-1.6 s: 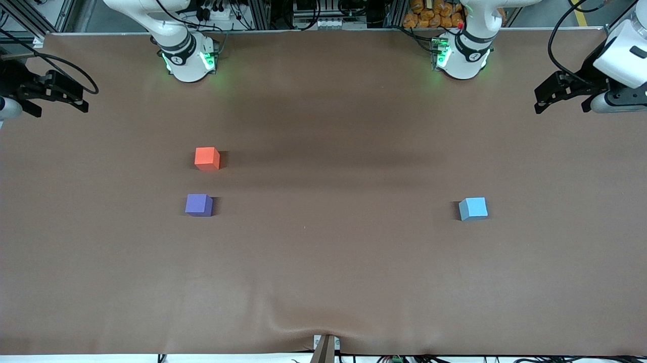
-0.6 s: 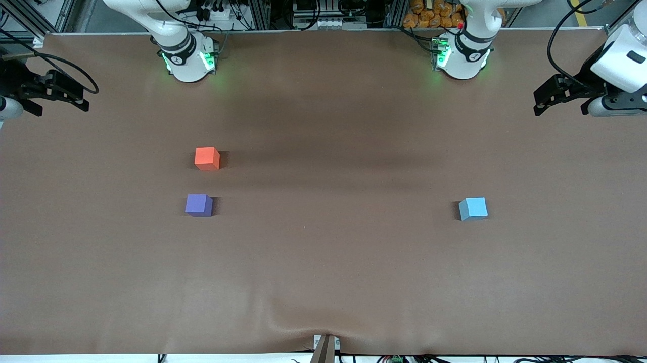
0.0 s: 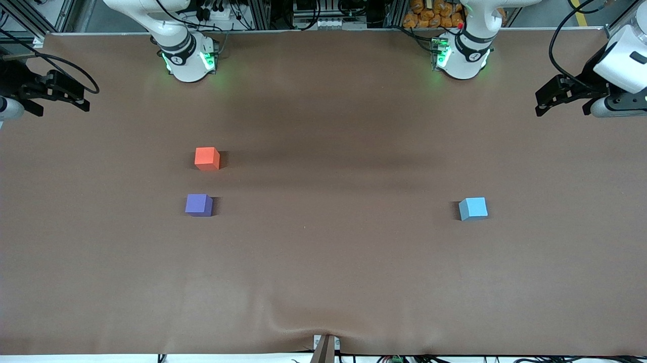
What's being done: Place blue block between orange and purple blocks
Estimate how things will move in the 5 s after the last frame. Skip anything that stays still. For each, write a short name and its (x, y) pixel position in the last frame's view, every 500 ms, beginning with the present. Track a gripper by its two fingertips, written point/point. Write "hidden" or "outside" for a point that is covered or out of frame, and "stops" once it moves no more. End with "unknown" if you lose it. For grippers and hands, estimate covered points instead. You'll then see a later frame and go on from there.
light blue block: (473, 209) (473, 209) (473, 209) (473, 209) (473, 209) (472, 209) (470, 210) (453, 213) hidden hidden (290, 171)
robot's left gripper: (539, 113)/(582, 111) (542, 115)/(585, 113) (534, 134)/(576, 132) (499, 179)/(533, 177) (474, 207)/(502, 205) (465, 211)/(491, 208) (461, 211)/(483, 208) (432, 210)/(448, 211) (339, 182)/(355, 185) (289, 169)/(304, 171) (277, 166)/(300, 166)

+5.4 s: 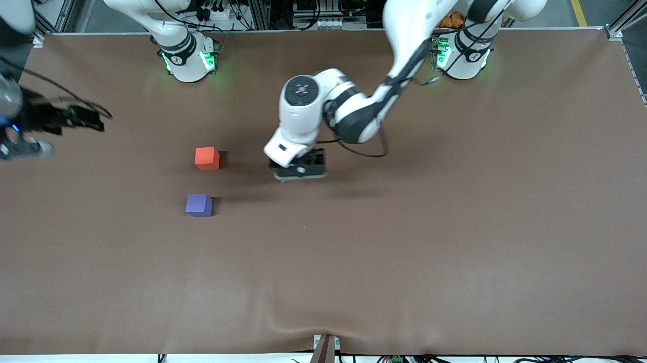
light blue block: hidden (285, 168) (285, 168) (285, 168) hidden hidden hidden hidden hidden (191, 169) (194, 170)
robot's left gripper: (279, 170)/(309, 169) (404, 200)/(438, 186) (514, 181)/(554, 172) (536, 151)/(577, 144) (535, 126)/(578, 121) (541, 122)/(586, 120) (547, 119)/(592, 118) (540, 120)/(584, 120) (535, 120)/(578, 119) stops
robot's right gripper: (63, 130)/(101, 126) (129, 169)/(163, 160) (211, 184)/(241, 174) (252, 180)/(279, 172) (276, 167)/(301, 160) (274, 169)/(299, 161) (275, 171)/(300, 162) (278, 172)/(295, 166) (258, 174)/(274, 170) (185, 170)/(201, 166) (184, 171)/(199, 170)

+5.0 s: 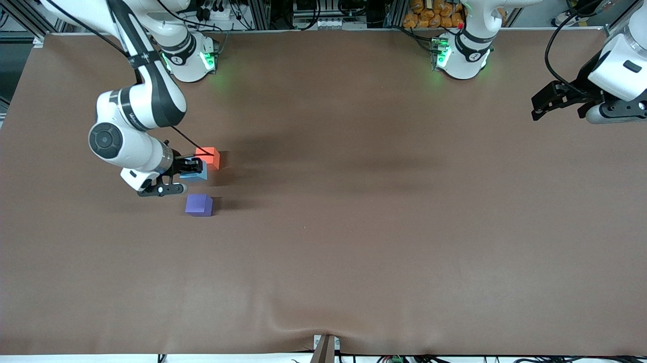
light blue block: (194, 170) (198, 174) (200, 177) (201, 179) stops
robot's right gripper: (184, 171)/(199, 170) (189, 174)/(203, 173) (193, 176)/(207, 176) (194, 180)/(207, 180) (194, 182)/(208, 182) (195, 182)/(209, 183) (195, 182)/(208, 183) (188, 182)/(211, 183) (170, 181)/(197, 181) (124, 181)/(159, 180) (66, 133)/(108, 133)

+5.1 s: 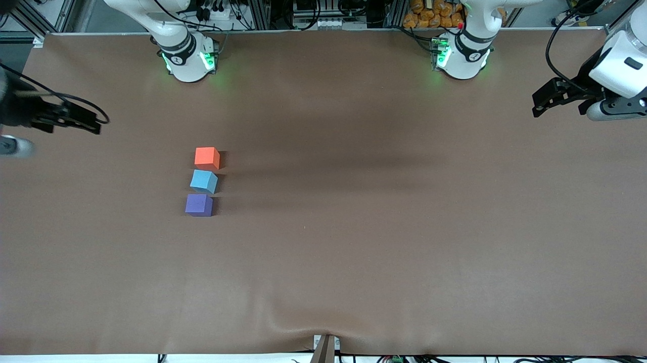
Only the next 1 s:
robot's right gripper: (56, 129)/(99, 130) (42, 125)/(82, 122) (44, 122)/(84, 118)

